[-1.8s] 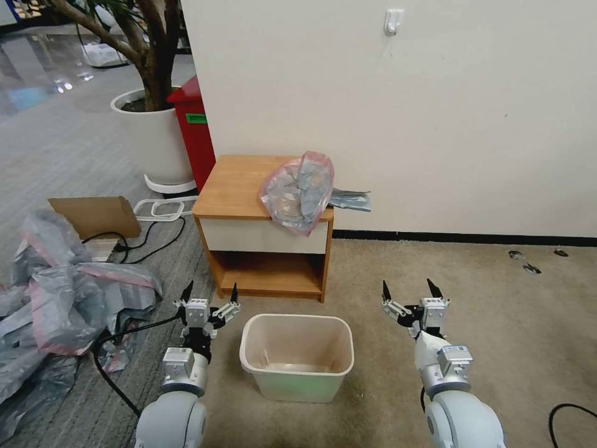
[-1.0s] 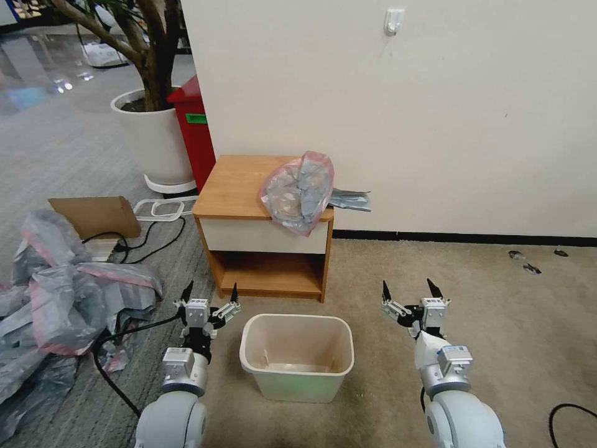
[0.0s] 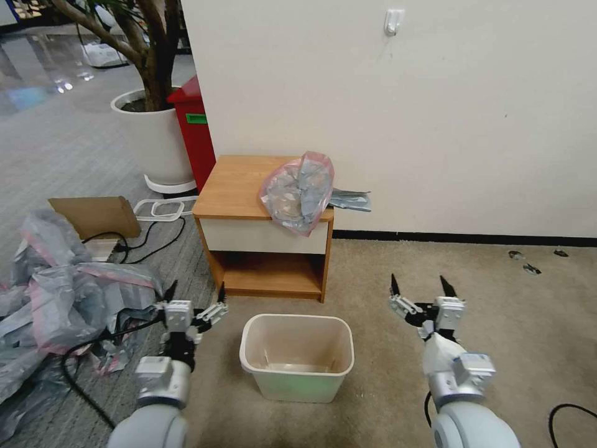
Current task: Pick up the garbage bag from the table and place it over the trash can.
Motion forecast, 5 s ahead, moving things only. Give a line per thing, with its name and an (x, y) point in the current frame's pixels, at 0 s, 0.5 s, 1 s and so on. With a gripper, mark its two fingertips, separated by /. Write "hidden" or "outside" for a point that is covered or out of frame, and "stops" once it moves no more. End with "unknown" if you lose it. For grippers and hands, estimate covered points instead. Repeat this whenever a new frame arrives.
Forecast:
gray garbage bag with pink rim: (302, 193) (302, 193) (302, 193) (302, 193) (302, 193) (302, 193) (296, 199) (275, 232) (256, 295) (260, 328) (262, 334)
robot's left gripper: (177, 281)/(223, 282) (149, 277)/(204, 279) (144, 277)/(200, 279) (149, 282)/(204, 284) (150, 284)/(204, 286) (149, 282)/(204, 283) (150, 280)/(205, 281) (147, 276)/(202, 277) (131, 267)/(189, 267) (134, 262)/(192, 263) (135, 263)/(193, 264)
robot's right gripper: (443, 277)/(395, 275) (457, 280)/(406, 272) (427, 260)/(391, 246) (362, 234)/(358, 206) (362, 217)/(357, 189) (358, 207)/(355, 191) (357, 199)/(357, 197) (341, 222)/(341, 222) (315, 290)/(315, 290) (329, 323)/(329, 323) (344, 343)/(331, 328)

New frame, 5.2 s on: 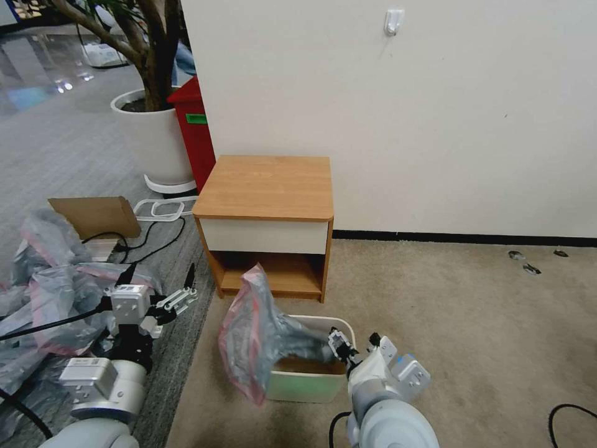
gray garbage bag with pink rim: (263, 336) (277, 339) (277, 339) (277, 338) (277, 338) (276, 338) (275, 339) (274, 331) (273, 317) (271, 309) (271, 304)
cream plastic trash can: (297, 357) (297, 357) (297, 357) (297, 357) (296, 357) (296, 357) (296, 357) (295, 344) (295, 324) (294, 313) (295, 309)
robot's left gripper: (137, 263)/(194, 264) (161, 270)/(214, 275) (226, 289)/(272, 304) (239, 316)/(275, 326) (233, 328)/(261, 334) (236, 338)/(259, 341) (238, 337)/(254, 338) (247, 340)/(257, 340) (246, 309)/(248, 309) (242, 291)/(244, 291) (243, 289)/(245, 289)
robot's right gripper: (353, 350)/(334, 329) (398, 297)/(364, 277) (411, 280)/(371, 270) (415, 281)/(375, 270) (420, 286)/(379, 274) (420, 291)/(379, 278) (418, 294)/(378, 282) (417, 296)/(376, 284) (369, 289)/(328, 295) (336, 285)/(296, 292) (318, 295)/(279, 296)

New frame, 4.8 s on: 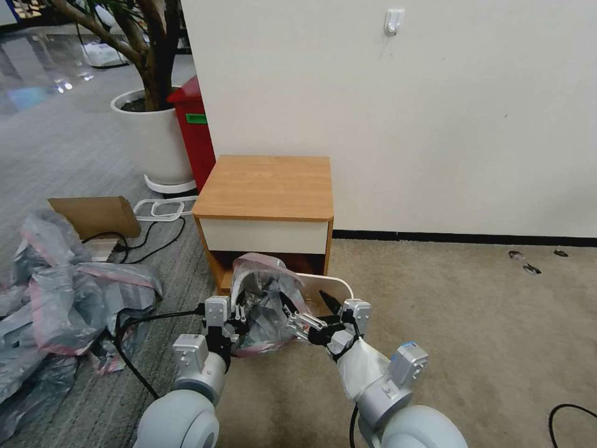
gray garbage bag with pink rim: (270, 304) (273, 304) (276, 305) (282, 304) (297, 301) (308, 298) (306, 299) (303, 295) (296, 285) (288, 275) (294, 272)
cream plastic trash can: (294, 308) (297, 310) (298, 309) (301, 310) (306, 313) (307, 311) (303, 305) (300, 300) (291, 291) (283, 280) (290, 279)
robot's left gripper: (242, 289)/(244, 289) (244, 289)/(247, 289) (247, 292)/(249, 291) (249, 294)/(251, 293) (255, 297)/(257, 297) (255, 292)/(257, 292) (252, 288)/(254, 288) (251, 286)/(254, 286) (239, 285)/(241, 284) (234, 273)/(236, 273) (237, 269)/(239, 269)
robot's right gripper: (322, 293)/(283, 294) (310, 294)/(276, 296) (298, 290)/(286, 292) (315, 271)/(314, 271) (345, 244)/(345, 244) (375, 247)/(374, 247) (379, 263)/(379, 263) (378, 263)/(372, 263) (386, 268)/(361, 262) (338, 285)/(304, 283) (331, 288)/(298, 285)

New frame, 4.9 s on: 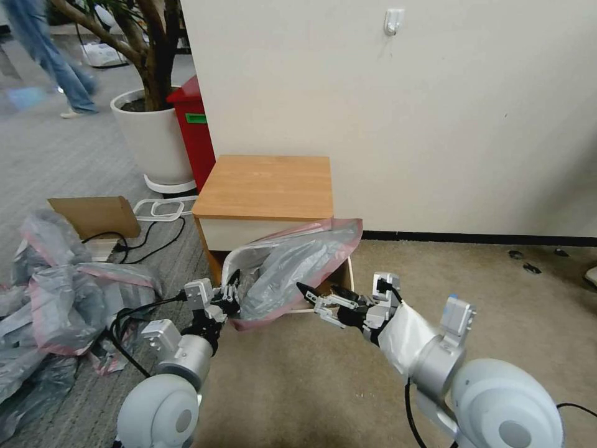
gray garbage bag with pink rim: (293, 272) (301, 273) (301, 273) (299, 273) (287, 273) (284, 270) (281, 271) (277, 276) (283, 277) (287, 276) (291, 275)
cream plastic trash can: (288, 278) (296, 280) (296, 280) (295, 279) (278, 275) (274, 273) (270, 274) (268, 278) (276, 279) (281, 278) (285, 278)
robot's left gripper: (236, 270)/(239, 270) (244, 268)/(246, 268) (247, 268)/(249, 268) (243, 268)/(246, 268) (226, 270)/(228, 270) (221, 271)/(223, 270) (217, 275)/(219, 274) (216, 279)/(218, 278) (224, 277)/(225, 277) (226, 276)/(228, 275) (232, 276)/(234, 275)
robot's right gripper: (335, 287)/(301, 284) (325, 282)/(299, 276) (314, 278)/(305, 275) (306, 277)/(306, 277) (320, 292)/(320, 292) (333, 297)/(333, 297) (343, 299)/(337, 298) (366, 271)/(341, 268) (354, 258)/(328, 245) (350, 250)/(337, 243) (348, 240)/(348, 240)

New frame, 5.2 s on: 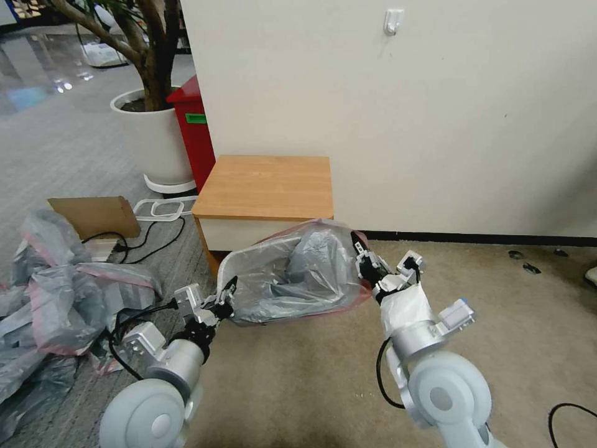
gray garbage bag with pink rim: (293, 274) (293, 277) (293, 277) (291, 277) (288, 284) (285, 290) (290, 290) (295, 290) (299, 290) (305, 289) (312, 290)
cream plastic trash can: (287, 277) (290, 277) (290, 275) (289, 276) (287, 284) (285, 291) (289, 292) (294, 292) (298, 293) (303, 293) (310, 294)
robot's left gripper: (234, 277)/(236, 276) (240, 275)/(242, 275) (241, 272)/(242, 271) (233, 273)/(234, 272) (229, 280)/(231, 279) (234, 273)/(236, 273) (242, 267)/(245, 267) (243, 262)/(246, 262) (251, 260)/(254, 260) (253, 259)/(255, 260) (260, 259)/(263, 260)
robot's right gripper: (354, 235)/(354, 235) (355, 248)/(355, 248) (356, 254)/(356, 254) (367, 258)/(357, 253) (372, 221)/(342, 217) (322, 247)/(296, 272) (296, 278)/(290, 287) (282, 282)/(282, 282) (283, 276)/(283, 276) (287, 273)/(286, 273) (286, 271)/(286, 271)

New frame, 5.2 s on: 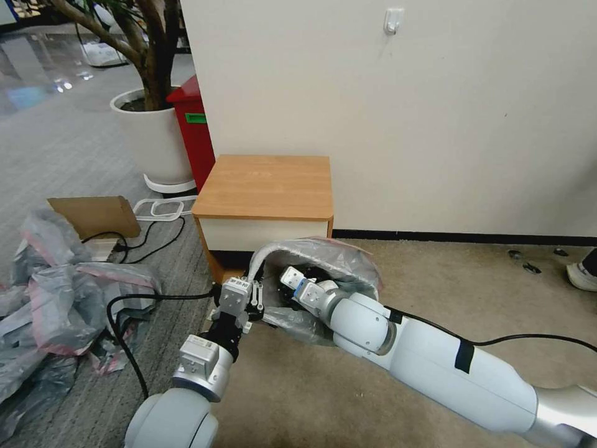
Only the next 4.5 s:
gray garbage bag with pink rim: (314, 290) (321, 293) (305, 295) (309, 316) (313, 337) (312, 361) (305, 367) (299, 365) stops
cream plastic trash can: (312, 294) (318, 296) (301, 298) (305, 320) (309, 342) (310, 365) (303, 372) (298, 371) stops
robot's left gripper: (262, 259)/(265, 259) (265, 260)/(268, 261) (251, 270)/(254, 270) (236, 306)/(238, 306) (254, 333)/(256, 332) (259, 354)/(262, 353) (240, 352)/(266, 348) (217, 345)/(259, 339) (157, 305)/(210, 308) (148, 312)/(202, 316)
robot's right gripper: (286, 272)/(286, 272) (290, 272)/(290, 272) (285, 284)/(285, 284) (326, 275)/(323, 278) (410, 268)/(376, 274) (436, 263)/(382, 270) (436, 264)/(383, 271) (435, 270)/(382, 275) (456, 313)/(403, 311) (461, 321)/(407, 318)

